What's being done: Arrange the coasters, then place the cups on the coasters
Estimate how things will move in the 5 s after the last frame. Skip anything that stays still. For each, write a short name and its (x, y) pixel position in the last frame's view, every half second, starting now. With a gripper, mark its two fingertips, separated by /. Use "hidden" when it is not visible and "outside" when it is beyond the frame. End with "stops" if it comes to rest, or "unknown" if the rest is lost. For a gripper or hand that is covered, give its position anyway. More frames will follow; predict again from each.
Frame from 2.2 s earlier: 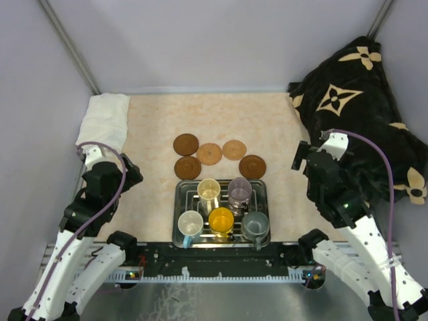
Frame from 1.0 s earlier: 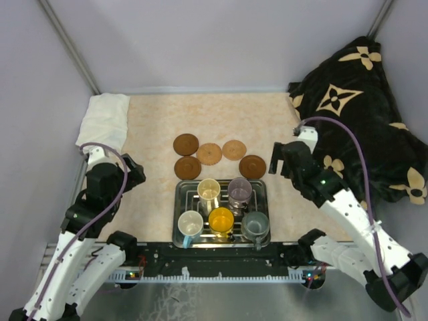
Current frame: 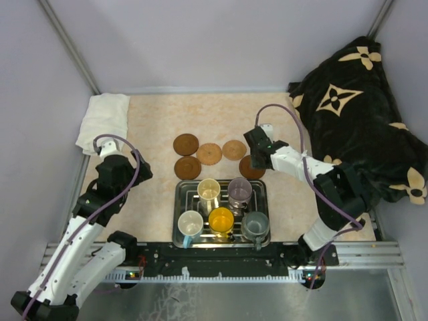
dark brown wooden coaster: (252, 167) (252, 167) (254, 164) (270, 156) (275, 153) (278, 150) stops
light woven coaster: (234, 150) (234, 150) (234, 150) (234, 150) (234, 150) (234, 150) (234, 150) (234, 150) (239, 150) (244, 150) (248, 151)
robot's left gripper: (126, 174)/(148, 165) (126, 174)/(148, 165) (124, 174)/(147, 165) (125, 174)/(148, 165) (125, 174)/(148, 165) (125, 174)/(148, 165) (123, 174)/(146, 165) (131, 173)/(154, 165) (134, 171)/(156, 164) stops
robot's right gripper: (257, 164)/(267, 164) (253, 168)/(261, 167) (258, 162)/(263, 162) (276, 156)/(280, 157) (281, 152)/(285, 152) (281, 147)/(285, 148) (271, 134)/(275, 134) (234, 146)/(237, 145) (229, 150)/(232, 149) (233, 151)/(236, 150) (245, 150)/(248, 150)

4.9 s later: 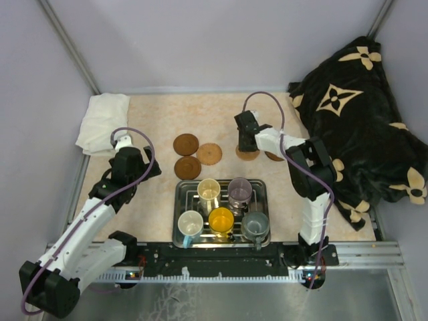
robot's right gripper: (244, 150)/(247, 150) (248, 150)/(251, 150) (247, 141)/(251, 141) (239, 138)/(242, 137) (251, 155)/(254, 154) (253, 154)/(256, 153) (252, 153)/(254, 153) (250, 152)/(252, 152) (248, 144)/(250, 143) (225, 134)/(227, 133) (215, 146)/(218, 145)

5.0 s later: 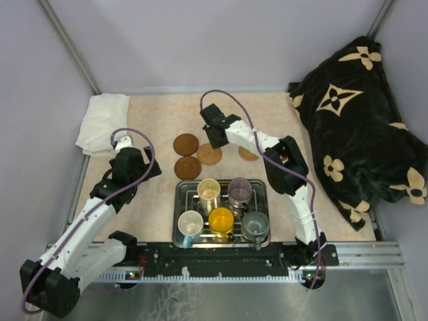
light woven coaster: (209, 154) (209, 154) (212, 154) (217, 151) (221, 150) (223, 149) stops
robot's right gripper: (216, 147)/(218, 146) (207, 153)/(210, 152) (209, 155)/(212, 154) (216, 151)/(219, 150) (219, 150)/(222, 149) (222, 149)/(224, 149) (221, 150)/(224, 149) (221, 149)/(225, 148) (224, 148)/(225, 148) (227, 151)/(227, 151) (225, 152)/(225, 152)

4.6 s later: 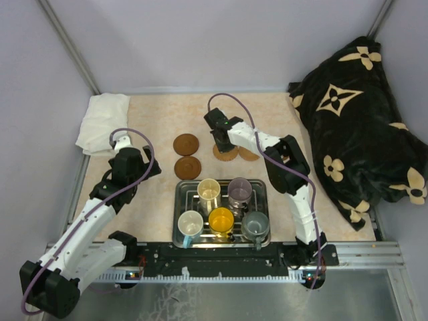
dark brown wooden coaster: (188, 168) (188, 168) (188, 168) (188, 168) (188, 168) (188, 168) (187, 168) (184, 168) (169, 168) (160, 158) (157, 152)
robot's left gripper: (134, 170)/(156, 162) (134, 170)/(156, 162) (134, 170)/(156, 162) (134, 170)/(156, 162) (145, 176)/(167, 170) (157, 169)/(178, 165) (164, 167)/(185, 165) (158, 170)/(179, 167) (140, 174)/(161, 168) (138, 163)/(157, 155) (134, 157)/(153, 149)
robot's right gripper: (227, 151)/(227, 151) (224, 152)/(225, 152) (224, 152)/(224, 152) (212, 114)/(219, 112) (230, 127)/(250, 122) (246, 114)/(272, 113) (246, 119)/(272, 118) (246, 118)/(272, 117) (246, 119)/(272, 118) (246, 120)/(272, 119) (242, 125)/(267, 123)

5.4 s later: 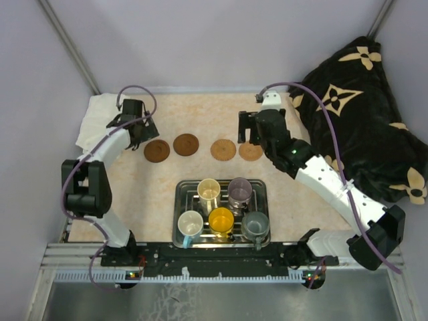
dark brown wooden coaster: (186, 144) (186, 144) (186, 144) (186, 144) (186, 144) (187, 147) (190, 152) stops
robot's left gripper: (134, 144)/(154, 136) (162, 144)/(182, 141) (174, 140)/(185, 139) (183, 143)/(184, 143) (186, 143)/(186, 142) (191, 150)/(191, 150) (191, 154)/(191, 154) (194, 152)/(194, 152) (194, 152)/(194, 152) (193, 149)/(194, 149) (172, 140)/(175, 139)
robot's right gripper: (241, 128)/(266, 126) (245, 132)/(264, 130) (244, 132)/(262, 131) (244, 138)/(262, 137) (242, 139)/(260, 137) (242, 141)/(259, 140) (242, 142)/(259, 140) (242, 142)/(259, 140) (242, 142)/(259, 141) (243, 143)/(260, 142) (246, 144)/(264, 142)

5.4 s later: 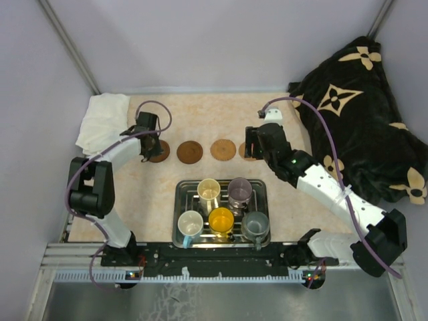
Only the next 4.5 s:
robot's left gripper: (156, 155)/(158, 154) (156, 150)/(158, 150) (157, 151)/(158, 151) (158, 153)/(159, 152) (163, 155)/(164, 155) (162, 156)/(163, 155) (159, 142)/(161, 142) (145, 138)/(157, 134) (126, 147)/(149, 139) (114, 160)/(138, 151)
robot's right gripper: (247, 144)/(264, 143) (246, 146)/(263, 144) (245, 147)/(262, 145) (244, 147)/(261, 146) (244, 147)/(261, 146) (245, 147)/(261, 146) (246, 147)/(263, 146) (264, 136)/(290, 138) (297, 135)/(322, 145) (308, 143)/(334, 154)

